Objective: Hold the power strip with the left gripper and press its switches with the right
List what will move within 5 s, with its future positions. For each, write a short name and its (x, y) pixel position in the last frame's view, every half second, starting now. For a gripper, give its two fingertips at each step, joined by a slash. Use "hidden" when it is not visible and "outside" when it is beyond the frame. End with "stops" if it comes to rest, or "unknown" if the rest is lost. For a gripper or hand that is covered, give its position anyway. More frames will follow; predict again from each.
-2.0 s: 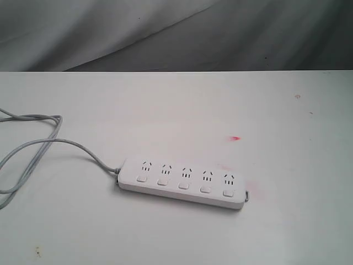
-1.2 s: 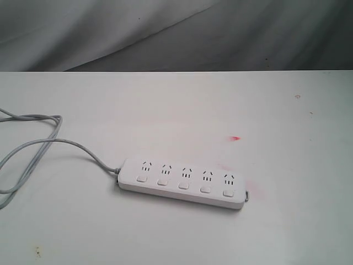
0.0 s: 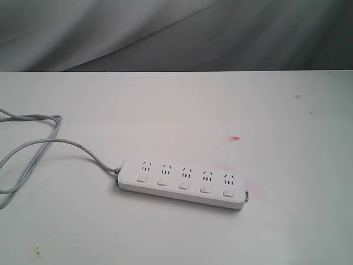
robot's left gripper: outside (59, 110)/(59, 110) (87, 115)/(90, 140) (95, 100)/(104, 140) (115, 115)/(117, 158) (119, 141)/(120, 180) (123, 141)/(121, 179) (128, 154)/(125, 191) (130, 148)/(128, 184) (136, 160)/(132, 196) (135, 165)/(131, 195)

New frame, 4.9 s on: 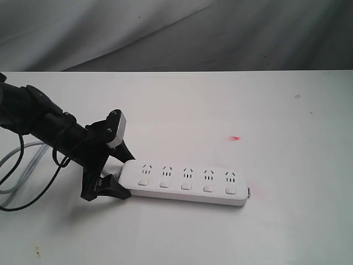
robot's right gripper: outside outside outside outside outside outside outside (295, 97)/(295, 97) (187, 104)/(187, 104) (149, 140)/(149, 140) (142, 150)/(146, 139)

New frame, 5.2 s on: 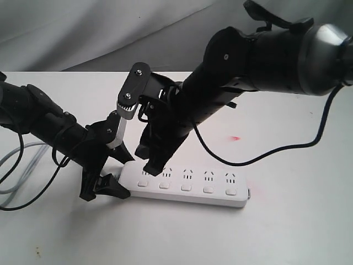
robot's right gripper: (138, 156)/(146, 136) (133, 164)/(144, 142) (135, 175)/(145, 153) (132, 179)/(141, 155) (138, 179)/(144, 155) (139, 180)/(145, 156) (140, 182)/(144, 158) (142, 185)/(145, 160) (140, 189)/(142, 164) (142, 172)/(146, 146) (163, 178)/(168, 153)

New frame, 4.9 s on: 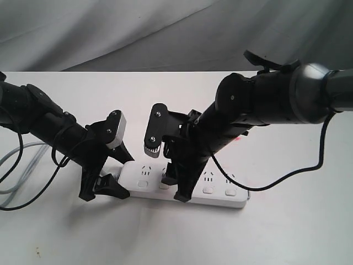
robot's right gripper: (164, 183)/(169, 158) (155, 174)/(161, 149) (156, 179)/(161, 153) (157, 183)/(162, 158) (158, 186)/(163, 160) (162, 185)/(167, 160) (160, 185)/(166, 160) (158, 187)/(164, 162) (159, 189)/(164, 164) (162, 192)/(166, 166) (163, 182)/(167, 156)

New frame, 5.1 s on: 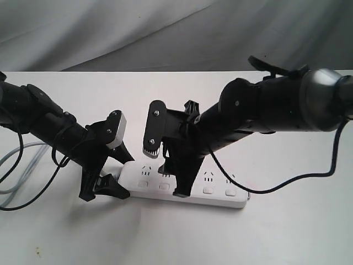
robot's right gripper: (161, 173)/(165, 146) (176, 172)/(180, 146) (178, 184)/(182, 158) (178, 187)/(183, 161) (182, 185)/(186, 160) (181, 186)/(186, 162) (181, 185)/(185, 161) (179, 182)/(183, 156) (179, 189)/(183, 163) (180, 189)/(184, 164) (186, 191)/(190, 166)

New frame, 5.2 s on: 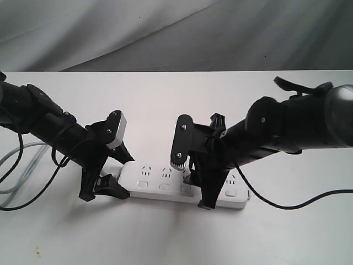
robot's right gripper: (186, 182)/(190, 155) (201, 186)/(207, 160) (202, 181)/(209, 155) (202, 185)/(210, 161) (202, 187)/(210, 162) (201, 191)/(209, 167) (205, 195)/(213, 171) (205, 196)/(212, 171) (204, 193)/(211, 168) (228, 177)/(237, 149) (230, 192)/(239, 166)

